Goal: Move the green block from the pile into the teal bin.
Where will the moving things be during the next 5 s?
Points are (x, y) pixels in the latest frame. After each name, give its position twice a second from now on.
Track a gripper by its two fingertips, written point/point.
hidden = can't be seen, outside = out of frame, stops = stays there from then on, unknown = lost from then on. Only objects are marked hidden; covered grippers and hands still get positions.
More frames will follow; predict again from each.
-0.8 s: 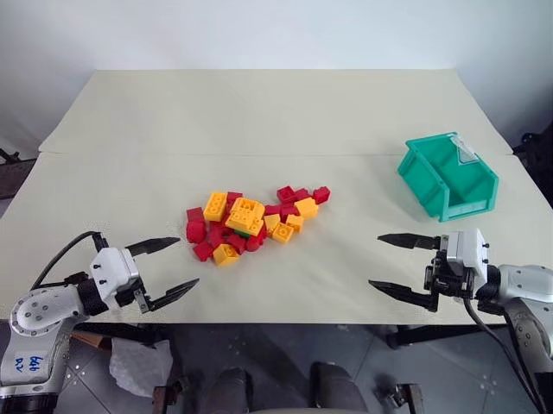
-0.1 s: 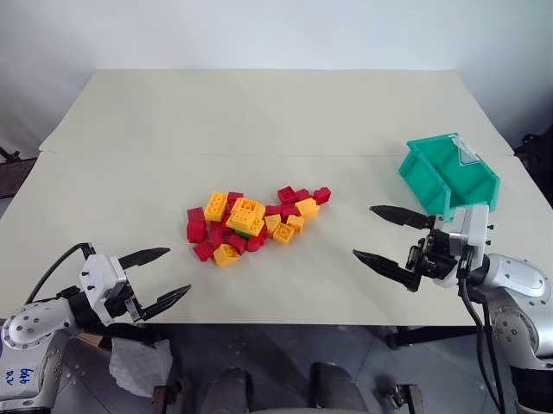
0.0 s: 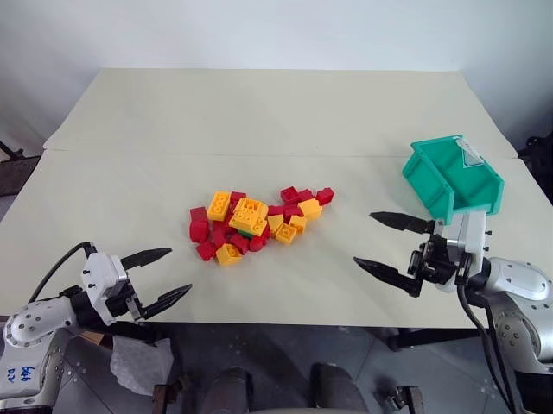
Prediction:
green block: (248, 229) (247, 229) (248, 227) (246, 227) (251, 225) (248, 229) (255, 229) (295, 234) (335, 239) (360, 242) (356, 242)
long yellow block: (248, 212) (249, 202) (251, 180) (235, 183) (239, 182) (238, 182) (239, 182) (239, 182) (238, 182) stops
glossy yellow block: (251, 223) (252, 215) (257, 201) (264, 191) (269, 190) (266, 191) (268, 191) (267, 191) stops
left gripper: (172, 250)/(193, 284) (220, 232)/(229, 248) (257, 207)/(257, 210) (230, 202)/(234, 211) (239, 203)/(247, 234) (250, 206)/(251, 239) (257, 216)/(256, 233) (300, 221)/(299, 240) (343, 225)/(343, 247) (353, 225)/(355, 258) (281, 231)/(288, 267)
right gripper: (369, 215)/(353, 258) (377, 221)/(359, 262) (383, 226)/(362, 267) (382, 227)/(360, 267) (379, 227)/(358, 267) (378, 226)/(358, 266) (378, 228)/(358, 267) (394, 234)/(370, 270) (409, 240)/(382, 273) (413, 242)/(386, 274) (389, 235)/(374, 268)

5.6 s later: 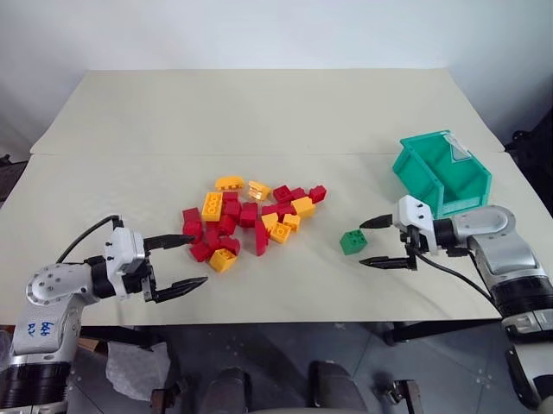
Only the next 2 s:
green block: (353, 242) (383, 211) (422, 172) (459, 157) (451, 175)
left gripper: (195, 237)/(208, 278) (213, 226)/(228, 266) (235, 209)/(253, 248) (249, 199)/(270, 235) (232, 202)/(253, 239)
right gripper: (359, 226)/(359, 261) (389, 201)/(381, 227) (431, 170)/(413, 184) (463, 157)/(448, 163) (470, 135)/(439, 154)

